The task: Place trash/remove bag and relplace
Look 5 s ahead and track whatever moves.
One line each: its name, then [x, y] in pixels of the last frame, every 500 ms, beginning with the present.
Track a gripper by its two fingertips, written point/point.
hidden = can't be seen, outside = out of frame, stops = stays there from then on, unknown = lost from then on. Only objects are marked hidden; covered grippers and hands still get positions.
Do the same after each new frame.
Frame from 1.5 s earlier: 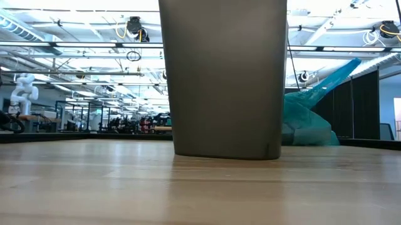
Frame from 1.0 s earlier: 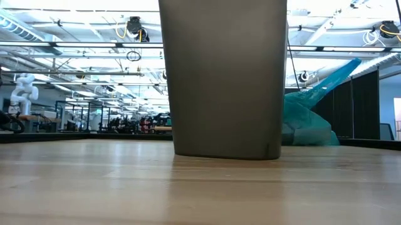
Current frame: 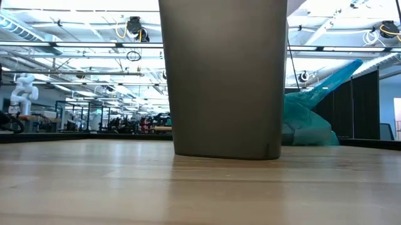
dark gray trash bin: [225, 70] [225, 70] [225, 70] [225, 70] [225, 70] [225, 70] [225, 70] [226, 70] [226, 70] [234, 70] [242, 71]
pale pink trash bag: [273, 2] [213, 2] [154, 2] [157, 7] [216, 6] [216, 11] [218, 13] [226, 13] [238, 13] [243, 13] [249, 14]
robot's right gripper: outside outside outside outside outside outside [234, 20]/[234, 20] [259, 15]/[259, 15] outside outside [230, 50]/[230, 50]

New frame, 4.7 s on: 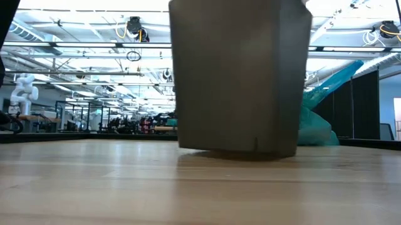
dark gray trash bin: [239, 69] [245, 72] [249, 75] [249, 75] [249, 75] [249, 75] [249, 75] [249, 75] [237, 73] [232, 72] [232, 72]
pale pink trash bag: [246, 14] [252, 14] [257, 14] [258, 14] [257, 15] [256, 16] [254, 17] [249, 18] [234, 18] [229, 18] [229, 18]
robot's right gripper: [217, 8]/[217, 8] [227, 59]/[227, 59] [226, 34]/[226, 34] outside outside outside outside [267, 13]/[267, 13] [255, 40]/[255, 40] outside outside

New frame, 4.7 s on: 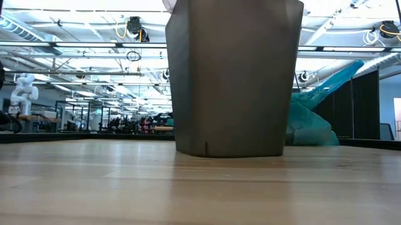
robot's right gripper: outside outside outside outside outside outside outside outside outside [263, 2]/[263, 3] [264, 5]/[264, 5]

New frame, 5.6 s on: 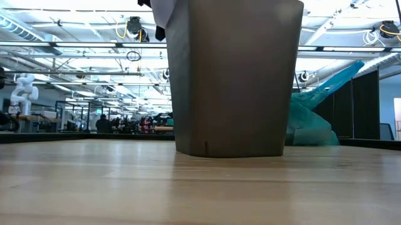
pale pink trash bag: [224, 28] [224, 30] [226, 31] [226, 31] [227, 30] [227, 29] [226, 31] [226, 34] [226, 38] stops
robot's left gripper: [199, 21]/[199, 21] [197, 23]/[197, 23] [194, 35]/[194, 35] [198, 20]/[201, 11] [192, 25]/[196, 14] outside [192, 34]/[192, 34] [182, 57]/[182, 57] [178, 59]/[178, 59] [174, 65]/[174, 65] [175, 62]/[175, 62]
robot's right gripper: [265, 8]/[265, 8] [273, 54]/[273, 54] [265, 58]/[265, 58] [263, 57]/[263, 57] [263, 57]/[263, 57] [263, 57]/[263, 57] [261, 55]/[261, 55] [268, 70]/[268, 70] [269, 70]/[269, 70] [276, 73]/[276, 73] [288, 43]/[291, 46]

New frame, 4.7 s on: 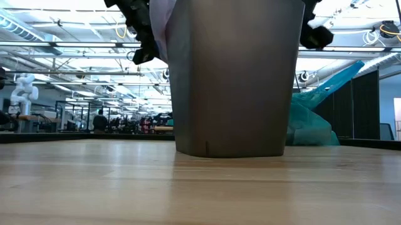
pale pink trash bag: [226, 39] [230, 39] [230, 39] [230, 39] [231, 39] [233, 39] [237, 40] [241, 40] stops
robot's left gripper: [174, 64]/[174, 64] [175, 62]/[175, 62] [175, 62]/[175, 62] [175, 62]/[175, 62] [175, 62]/[175, 62] [175, 61]/[175, 61] [177, 60]/[177, 60] [179, 56]/[179, 56] [176, 55]/[176, 55] [174, 55]/[174, 55] [174, 50]/[174, 50]
robot's right gripper: [278, 63]/[278, 63] [288, 36]/[296, 43] [272, 11]/[280, 25] [282, 6]/[293, 25] outside outside [331, 8]/[331, 8] [317, 51]/[317, 51] [315, 22]/[315, 22] [339, 24]/[339, 24] outside

